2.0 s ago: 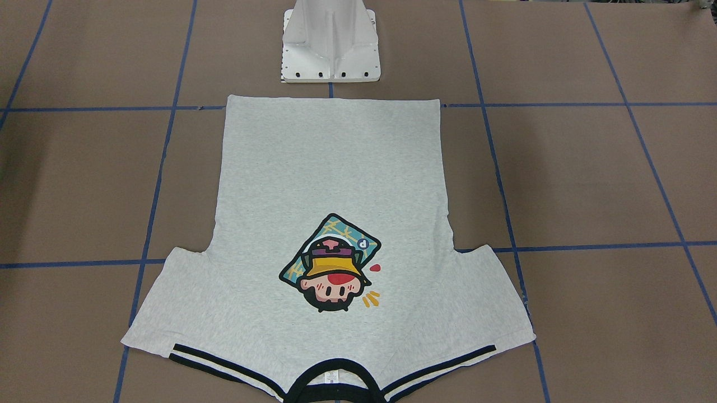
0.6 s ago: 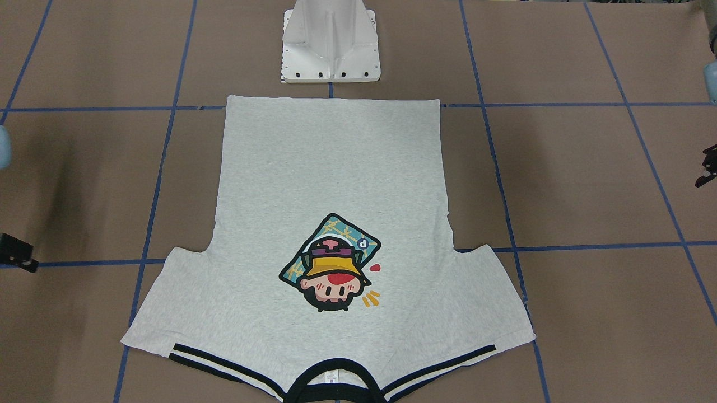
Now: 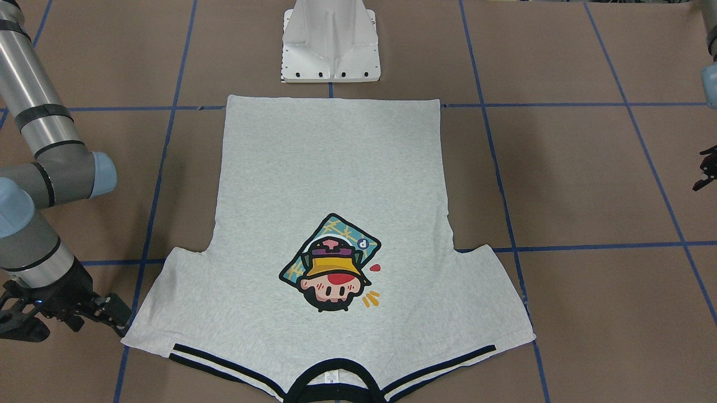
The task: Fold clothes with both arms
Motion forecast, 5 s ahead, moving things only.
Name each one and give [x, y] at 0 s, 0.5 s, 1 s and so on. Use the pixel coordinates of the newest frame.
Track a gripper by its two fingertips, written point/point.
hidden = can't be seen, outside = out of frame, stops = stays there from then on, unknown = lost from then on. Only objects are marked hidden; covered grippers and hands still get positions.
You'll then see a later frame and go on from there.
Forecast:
robot's left gripper: outside/[697, 190] outside/[696, 195] outside/[695, 195] outside/[695, 193] outside/[694, 189] outside/[693, 186] outside/[692, 195] [684, 235]/[641, 219] [581, 279]/[542, 270] [550, 324]/[516, 324] [539, 335]/[513, 335]
robot's right gripper: [124, 329]/[82, 326] [141, 350]/[106, 341] [133, 346]/[123, 343] [157, 340]/[156, 340] [235, 330]/[235, 329] [238, 353]/[238, 353] [269, 338]/[240, 330] [251, 310]/[213, 301] [212, 250]/[178, 247] [191, 224]/[157, 224] [187, 224]/[154, 223]

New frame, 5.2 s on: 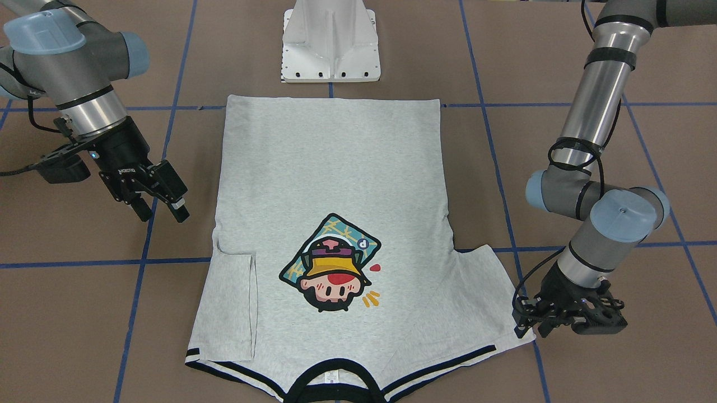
robot's left gripper: [539, 336]/[516, 336] [539, 336]/[519, 336] [524, 340]/[524, 340] [474, 337]/[474, 337] [429, 340]/[428, 340] [427, 341]/[409, 340] [420, 233]/[386, 218] [420, 182]/[388, 163] [425, 177]/[393, 158] stops
robot's right gripper: [184, 221]/[151, 220] [177, 215]/[144, 214] [176, 215]/[143, 214] [177, 215]/[143, 214] [177, 215]/[143, 215] [182, 213]/[149, 213] [230, 159]/[198, 153] [249, 113]/[224, 103] [249, 104]/[228, 92] stops

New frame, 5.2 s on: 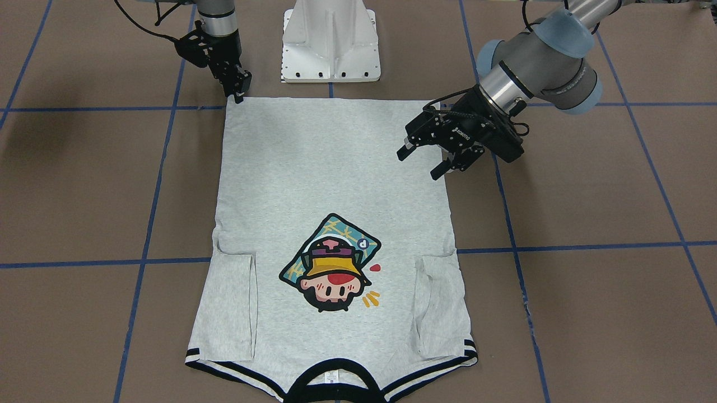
grey cartoon T-shirt: [333, 252] [333, 251] [333, 251] [333, 251] [333, 251] [333, 251] [333, 251] [332, 239] [332, 236] [334, 249] [336, 262]
robot's left gripper: [430, 178]/[399, 159] [426, 174]/[396, 160] [450, 128]/[424, 122] [456, 108]/[431, 111] [446, 104]/[423, 108] [433, 104]/[418, 108] [433, 105]/[422, 107] [423, 93]/[422, 93] [407, 56]/[406, 56] [429, 88]/[428, 88] [442, 176]/[441, 176]
robot's right gripper: [240, 103]/[230, 97] [229, 95]/[229, 95] [234, 85]/[233, 85] [235, 84]/[235, 84] [234, 84]/[234, 84] [234, 84]/[234, 84] [236, 83]/[235, 83] [236, 82]/[236, 82] [231, 67]/[230, 67] [228, 107]/[228, 106] [204, 200]/[203, 200]

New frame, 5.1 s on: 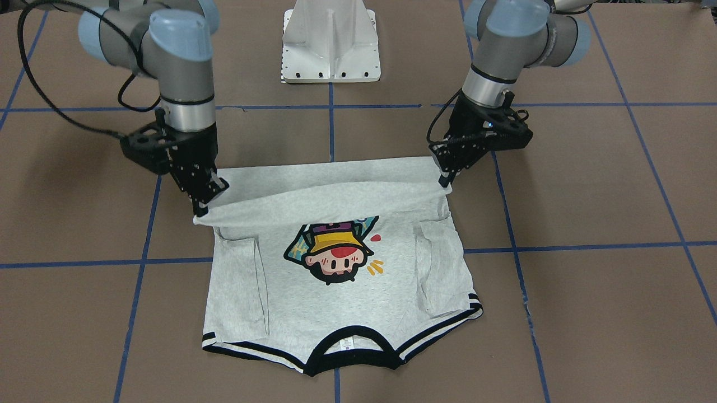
grey cartoon T-shirt: [336, 264] [335, 270] [335, 273] [335, 274] [335, 274] [335, 274] [335, 274] [335, 274] [335, 274] [324, 247] [303, 198]
robot's left gripper: [444, 187]/[443, 188] [464, 249]/[463, 249] [471, 275]/[471, 275] [490, 292]/[480, 294] [494, 283]/[459, 285] [480, 273]/[447, 269] [479, 271]/[446, 267] [479, 271]/[446, 266] [480, 268]/[447, 263] [479, 263]/[445, 256] [455, 217]/[427, 207]
robot's right gripper: [202, 216]/[201, 215] [197, 297]/[197, 297] [200, 325]/[200, 325] [209, 334]/[196, 327] [231, 291]/[199, 275] [229, 228]/[201, 214] [228, 215]/[204, 200] [226, 214]/[205, 201] [221, 211]/[212, 206] [215, 194]/[215, 193] [222, 108]/[221, 108]

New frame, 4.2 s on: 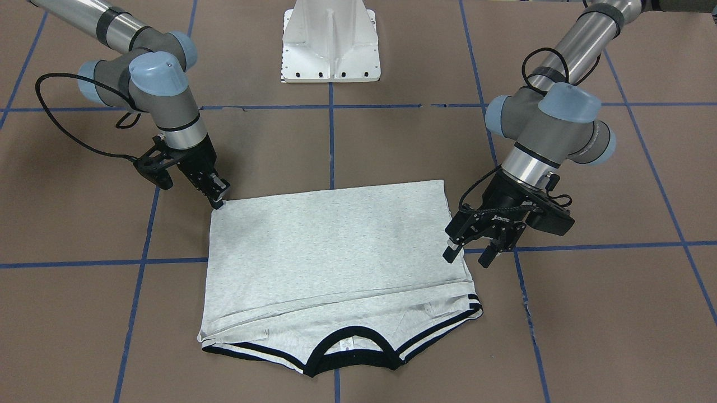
grey cartoon T-shirt: [335, 274] [314, 225] [293, 176] [287, 156] [287, 152] [287, 152] [287, 152] [287, 152] [287, 152] [288, 154] [313, 175]
robot's left gripper: [480, 267]/[447, 262] [474, 249]/[441, 240] [446, 186]/[420, 176] [432, 147]/[407, 143] [425, 131]/[397, 136] [415, 136]/[390, 143] [414, 142]/[393, 148] [413, 146]/[396, 151] [412, 149]/[397, 155] [404, 155]/[404, 155] [431, 191]/[431, 191]
robot's right gripper: [219, 207]/[218, 206] [213, 161]/[212, 160] [229, 66]/[228, 65] [240, 32]/[232, 28] [232, 99]/[213, 85] [222, 154]/[204, 137] [219, 162]/[201, 145] [222, 168]/[203, 150] stops

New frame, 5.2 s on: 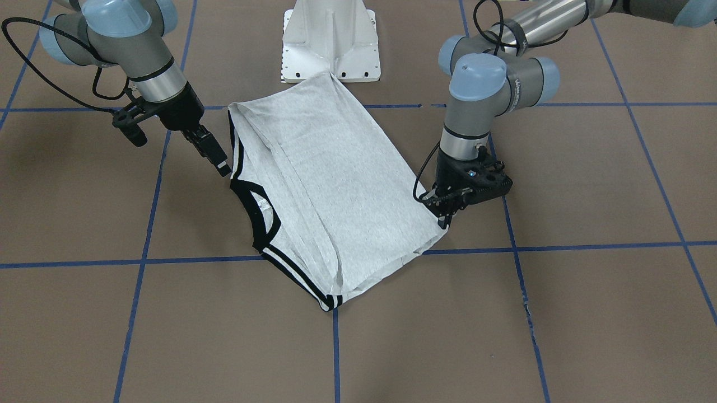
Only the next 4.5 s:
grey cartoon T-shirt: [328, 188] [335, 203] [341, 218] [348, 233] stops
robot's left gripper: [443, 228]/[442, 228] [433, 307]/[432, 307] [440, 298]/[419, 303] [446, 260]/[422, 262] [453, 254]/[430, 257] stops
robot's right gripper: [227, 174]/[209, 156] [232, 177]/[213, 160] [261, 174]/[237, 161] [305, 161]/[269, 157] [303, 146]/[267, 154] [306, 138]/[273, 150] [308, 133]/[277, 146] [306, 134]/[275, 147] [276, 145]/[245, 159] [252, 147]/[219, 160]

